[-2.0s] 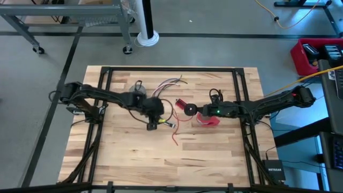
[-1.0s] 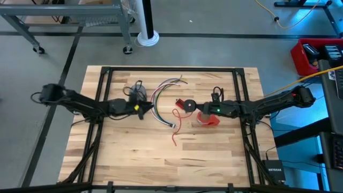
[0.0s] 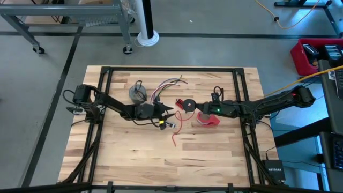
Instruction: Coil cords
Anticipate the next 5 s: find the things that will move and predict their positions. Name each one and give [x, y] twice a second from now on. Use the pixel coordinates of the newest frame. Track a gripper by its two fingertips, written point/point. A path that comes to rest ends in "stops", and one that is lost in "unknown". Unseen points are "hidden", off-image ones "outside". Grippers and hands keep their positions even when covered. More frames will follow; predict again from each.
black wire spool: [189, 106] [189, 106] [189, 106] [189, 107] [190, 108] [190, 110] [191, 116] [191, 121] [192, 122] stops
red wire: [180, 122] [180, 122] [181, 122] [179, 123] [177, 123] [176, 124] [176, 123] [175, 126] [177, 127] [181, 124] [185, 124]
robot's left gripper: [174, 109]/[175, 114] [172, 113]/[173, 118] [176, 112]/[178, 117] [180, 111]/[181, 115] [180, 112]/[180, 112] [170, 107]/[171, 107] [172, 107]/[172, 107] [171, 109]/[171, 109] [174, 119]/[174, 119] [176, 107]/[176, 107] [179, 109]/[179, 109]
robot's right gripper: [194, 105]/[194, 105] [193, 105]/[194, 105] [193, 104]/[193, 104] [193, 104]/[193, 104] [193, 105]/[193, 105] [194, 109]/[194, 109] [195, 116]/[195, 116] [194, 119]/[194, 119] [196, 121]/[196, 121] [196, 121]/[196, 121] [198, 119]/[198, 119]

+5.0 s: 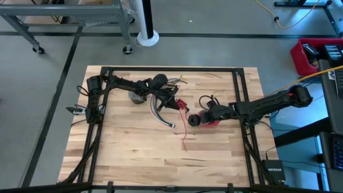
black wire spool: [194, 121] [188, 120] [188, 121] [188, 121] [186, 121] [186, 115] [187, 107] [189, 101] stops
red wire: [185, 124] [185, 125] [183, 119] [184, 124] [188, 120] [190, 125] [188, 130] [185, 131] [188, 130] [189, 127] [186, 128]
robot's left gripper: [179, 109]/[179, 109] [181, 111]/[181, 111] [179, 103]/[179, 103] [181, 109]/[181, 109] [185, 104]/[185, 104] [188, 110]/[188, 110] [189, 116]/[189, 116] [186, 123]/[186, 123] [188, 118]/[188, 118] [189, 117]/[189, 117] [185, 114]/[186, 114]
robot's right gripper: [198, 119]/[198, 119] [192, 118]/[192, 118] [192, 119]/[192, 119] [191, 119]/[191, 119] [190, 119]/[190, 119] [190, 113]/[190, 113] [191, 105]/[191, 105] [192, 101]/[192, 101] stops

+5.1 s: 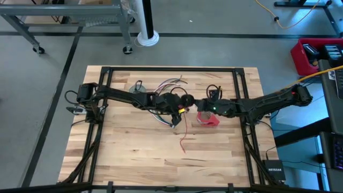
black wire spool: [188, 101] [195, 107] [204, 109] [202, 112] [203, 113] [204, 113] [204, 113] [204, 114] [204, 114] [205, 113] [206, 110]
red wire: [185, 129] [186, 131] [189, 133] stops
robot's left gripper: [184, 112]/[184, 112] [181, 112]/[181, 113] [180, 113]/[180, 113] [174, 124]/[174, 124] [165, 116]/[165, 116] [149, 105]/[149, 105] [164, 112]/[164, 112] [184, 122]/[184, 122] [186, 121]/[186, 121] [185, 120]/[186, 124] [193, 123]/[193, 127]
robot's right gripper: [192, 100]/[192, 100] [198, 110]/[198, 110] [209, 108]/[209, 108] [207, 112]/[207, 112] [207, 113]/[207, 113] [208, 112]/[208, 112] [208, 112]/[208, 112] [208, 112]/[208, 112] [208, 113]/[208, 113] [208, 112]/[208, 112] [210, 108]/[210, 108]

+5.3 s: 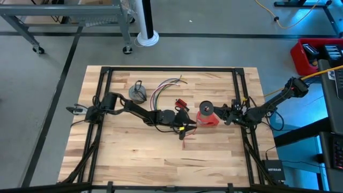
black wire spool: [206, 109] [207, 108] [208, 106] [207, 105] [206, 105] [206, 106] [205, 107] [204, 110] [203, 114] [201, 119] [201, 122]
red wire: [191, 132] [193, 131] [195, 129] [197, 127] [198, 128] [197, 128] [196, 128] [193, 126] [187, 120] [182, 112] [183, 111]
robot's left gripper: [197, 124]/[197, 128] [197, 125]/[197, 129] [197, 125]/[198, 129] [198, 125]/[199, 129] [198, 125]/[198, 129] [201, 127]/[201, 131] [201, 128]/[201, 130] [196, 127]/[197, 127] [183, 120]/[183, 120] [177, 115]/[177, 115] [178, 108]/[178, 108]
robot's right gripper: [210, 108]/[210, 108] [211, 107]/[211, 107] [211, 106]/[211, 106] [210, 104]/[210, 104] [210, 104]/[210, 104] [210, 105]/[210, 105] [209, 106]/[209, 106] [208, 107]/[208, 107] [205, 116]/[205, 116] [205, 118]/[205, 118] [205, 122]/[205, 122]

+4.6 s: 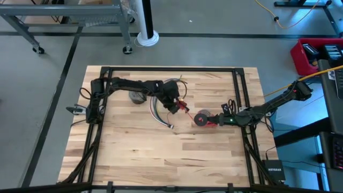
black wire spool: [201, 120] [201, 122] [201, 124] [198, 122] [194, 118] [194, 115] [194, 108] [196, 102] [198, 99] [200, 108] [201, 112]
red wire: [181, 111] [184, 111] [187, 111] [189, 110] [191, 107] [186, 112] [184, 117] [189, 114] [193, 103] [191, 109] [190, 112]
robot's left gripper: [177, 112]/[177, 112] [181, 108]/[181, 108] [183, 113]/[183, 113] [188, 106]/[188, 106] [191, 106]/[191, 106] [189, 111]/[189, 111] [190, 121]/[190, 121] [195, 114]/[195, 114] [191, 109]/[191, 109] [186, 110]/[186, 110] [185, 112]/[185, 113]
robot's right gripper: [204, 119]/[205, 119] [205, 123]/[205, 123] [205, 124]/[205, 124] [202, 121]/[202, 121] [198, 116]/[198, 116] [196, 111]/[196, 111] [197, 105]/[197, 105] [199, 100]/[199, 100] [203, 100]/[203, 100] [205, 109]/[205, 109] [206, 113]/[206, 113]

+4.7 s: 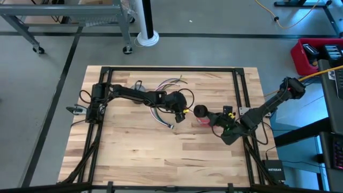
black wire spool: [200, 111] [201, 112] [201, 113] [201, 114] [199, 117] [193, 121] [189, 121] [190, 118] [191, 116] stops
red wire: [191, 111] [190, 113] [189, 115] [189, 115] [185, 114] [181, 114] [179, 113] [180, 111] [182, 109] [184, 107] [187, 109]
robot's left gripper: [185, 108]/[185, 108] [185, 113]/[185, 115] [178, 115]/[179, 117] [177, 115]/[177, 115] [174, 110]/[174, 110] [173, 105]/[173, 105] [173, 110]/[173, 110] [176, 107]/[176, 107] [179, 107]/[179, 107] [179, 104]/[179, 104] [184, 103]/[184, 103]
robot's right gripper: [205, 112]/[205, 112] [206, 113]/[206, 113] [206, 114]/[206, 114] [206, 114]/[206, 114] [204, 117]/[204, 117] [196, 124]/[196, 124] [193, 120]/[193, 119] [192, 119]/[192, 119] [194, 115]/[194, 115] [196, 114]/[196, 114] [192, 113]/[193, 113]

